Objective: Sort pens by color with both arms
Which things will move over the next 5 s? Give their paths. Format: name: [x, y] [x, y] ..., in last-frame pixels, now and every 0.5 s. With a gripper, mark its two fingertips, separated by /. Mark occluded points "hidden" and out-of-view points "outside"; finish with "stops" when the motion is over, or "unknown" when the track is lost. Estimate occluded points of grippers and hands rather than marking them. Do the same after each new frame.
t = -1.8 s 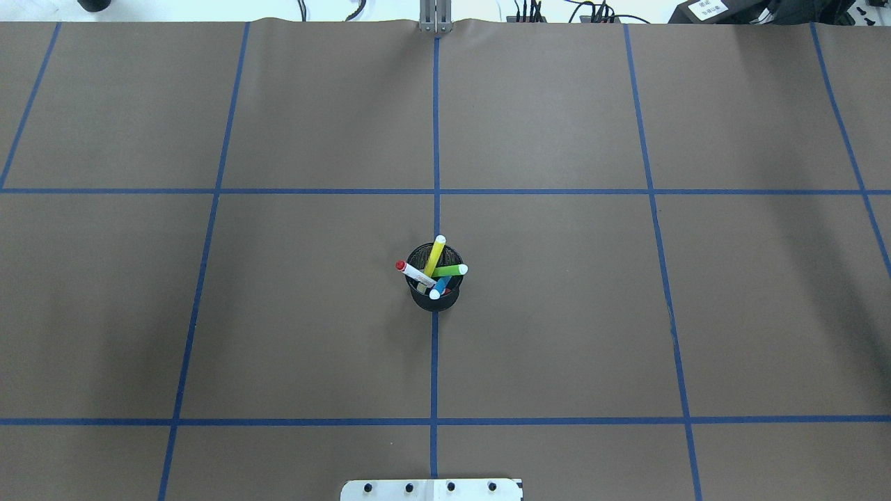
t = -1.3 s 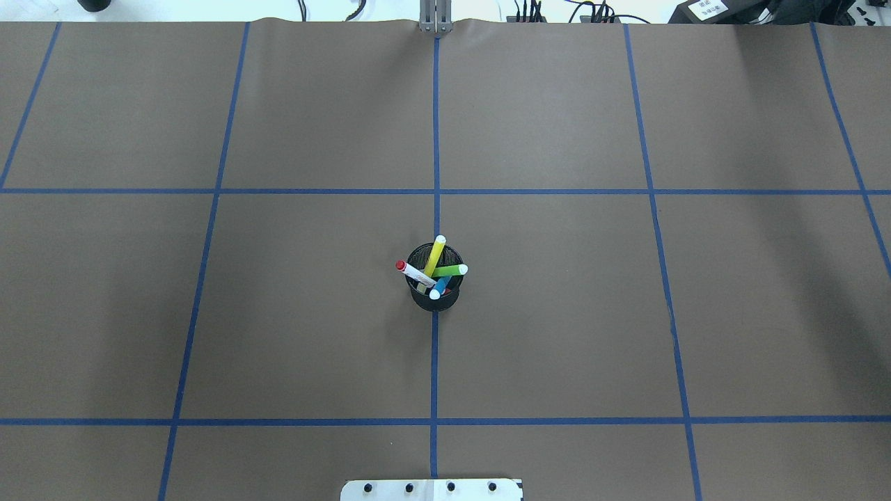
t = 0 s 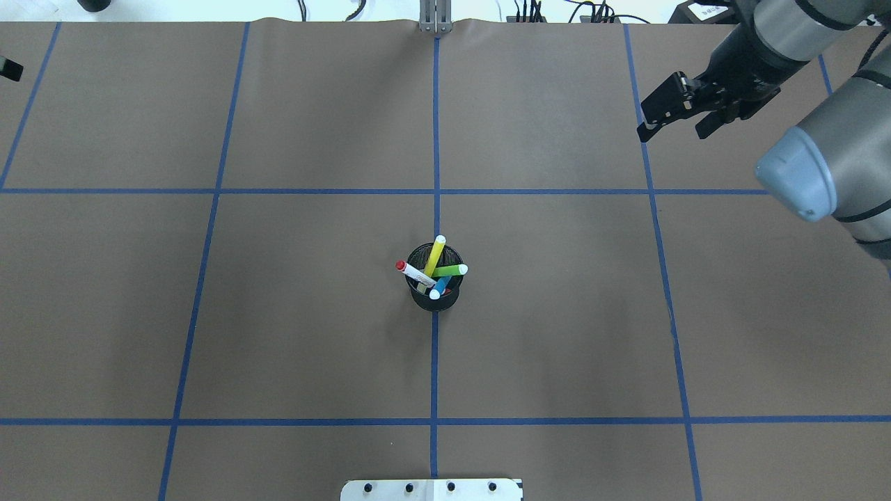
robot's left gripper: outside/[19, 75] [56, 86]/[104, 95] [83, 99]/[130, 107] stops
robot's right gripper: [640, 138]/[693, 136] [541, 176]/[599, 187] [471, 233]/[530, 249] [426, 267]/[483, 282] [425, 285]/[464, 290] [427, 291]/[459, 293] [423, 294]/[451, 295] [424, 299]/[446, 300] [428, 303]/[439, 303] [435, 295]/[447, 296] [439, 291]/[452, 292]

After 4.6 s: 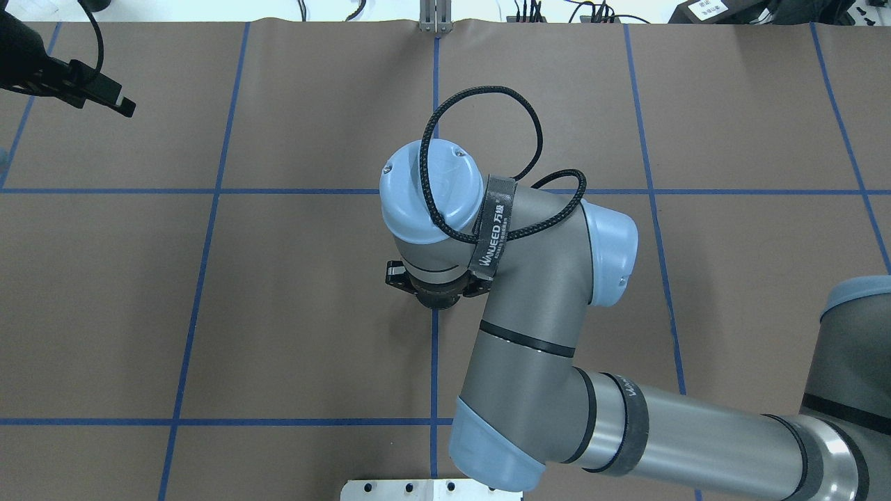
robot's left gripper: [85, 103]/[131, 111] [86, 101]/[132, 110] [86, 101]/[133, 110] [86, 101]/[133, 109] [87, 100]/[133, 109] [88, 102]/[134, 110] [90, 101]/[136, 110] [93, 101]/[140, 109] [157, 107]/[206, 104] [259, 146]/[310, 139] [335, 194]/[387, 188]
robot's right gripper: [438, 294]/[450, 295] [439, 287]/[452, 288] [452, 256]/[466, 257] [464, 181]/[475, 181] [490, 137]/[500, 137] [523, 126]/[532, 125] [532, 128]/[541, 128] [517, 131]/[552, 128] [517, 129]/[565, 130] [552, 131]/[601, 134] [605, 139]/[658, 136]

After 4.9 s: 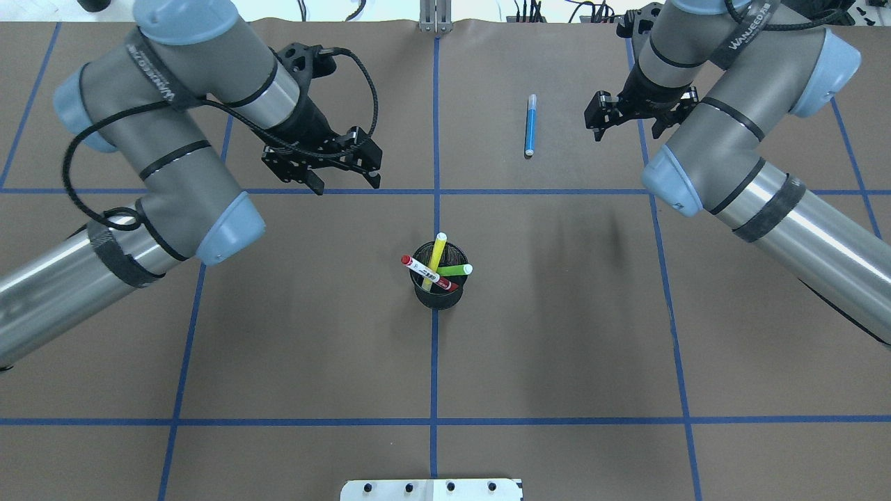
robot's left gripper: [323, 189]/[375, 183] [364, 213]/[416, 206] [386, 228]/[425, 223] [398, 247]/[426, 244] [400, 258]/[427, 256] [404, 261]/[421, 260] [401, 265]/[414, 264] [402, 268]/[416, 267] [402, 272]/[417, 271] [405, 279]/[418, 279] [409, 279]/[420, 279]
robot's right gripper: [597, 137]/[649, 135] [620, 149]/[673, 147] stops

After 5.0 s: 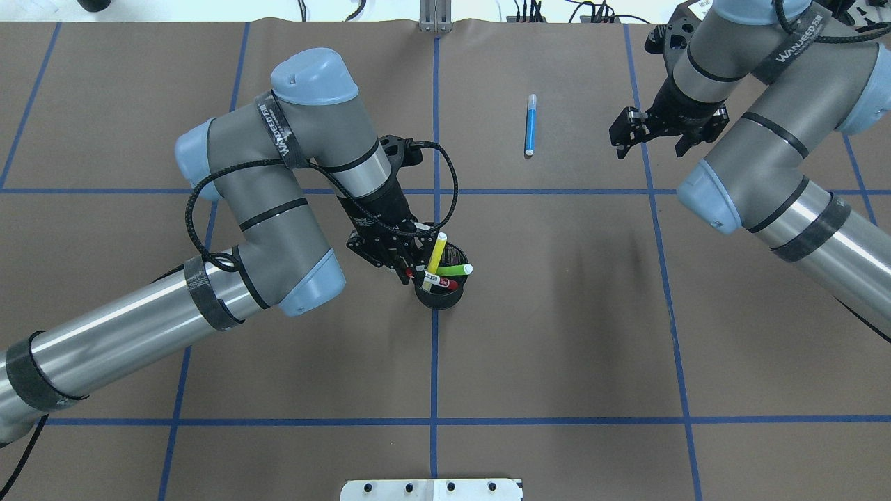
red and white marker: [433, 280] [435, 272] [434, 259] [421, 223] [404, 179] [411, 124] [425, 96] hidden [494, 109] [496, 110] [506, 117]
robot's left gripper: [409, 279]/[420, 279] [413, 274]/[424, 274] [410, 261]/[422, 261] [397, 231]/[409, 230] [378, 184]/[390, 182] [390, 134]/[401, 131] [423, 99]/[433, 96] [475, 107]/[484, 105] [490, 124]/[500, 121] [484, 121]/[493, 119] [493, 128]/[504, 125]

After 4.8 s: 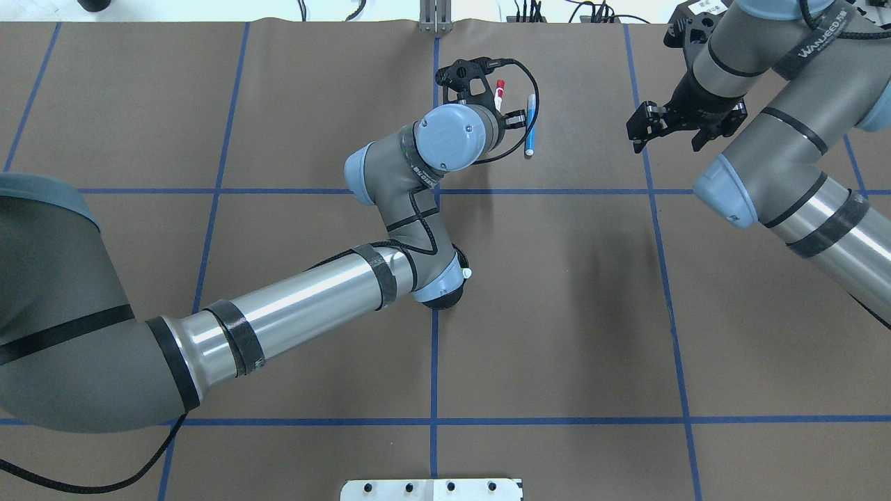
red and white marker: [497, 111] [512, 122] [503, 123] stops
robot's left gripper: [490, 124]/[499, 122] [487, 130]/[510, 126] [479, 133]/[526, 125] [473, 106]/[525, 98] [375, 94]/[432, 91] [237, 100]/[295, 113] [182, 100]/[236, 117] stops
robot's right gripper: [637, 149]/[691, 147] [636, 149]/[690, 147] [633, 147]/[687, 145] [626, 144]/[680, 143] [602, 140]/[658, 145] [524, 167]/[582, 182] [466, 215]/[522, 231] [439, 248]/[488, 262] [444, 259]/[474, 266] [449, 266]/[472, 271] [448, 273]/[471, 278]

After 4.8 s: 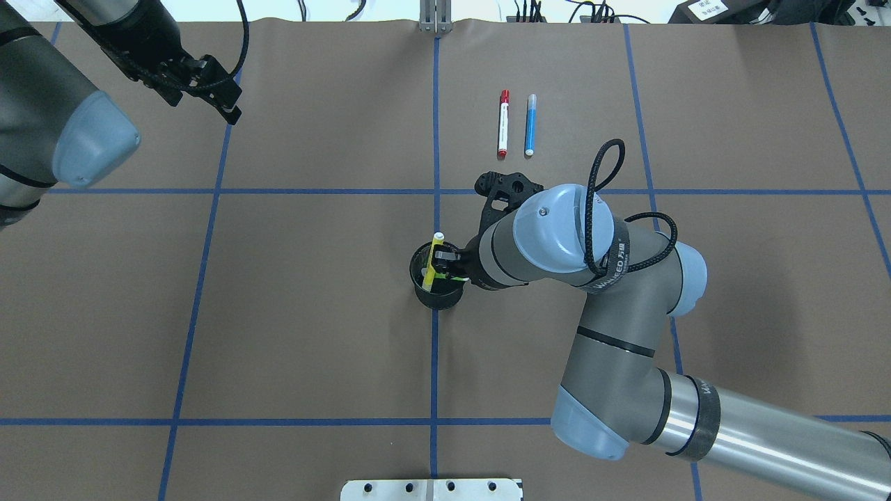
green pen: [447, 274] [446, 269] [446, 263] [445, 259] hidden hidden hidden hidden hidden hidden [455, 117]
robot's left gripper: [181, 102]/[235, 120] [181, 103]/[235, 120] [181, 103]/[235, 121] [182, 104]/[235, 121] [182, 104]/[235, 121] [183, 104]/[237, 121] [185, 104]/[238, 121] [185, 104]/[238, 122] [186, 105]/[238, 123] [187, 106]/[240, 124] [198, 115]/[253, 128]
robot's right gripper: [449, 272]/[472, 277] [452, 275]/[465, 278] [451, 272]/[462, 274] [453, 255]/[465, 258] [463, 216]/[475, 220] [477, 158]/[489, 161] [460, 118]/[471, 120] [462, 100]/[472, 101] [461, 101]/[472, 102] [440, 99]/[478, 105] [447, 94]/[494, 105]

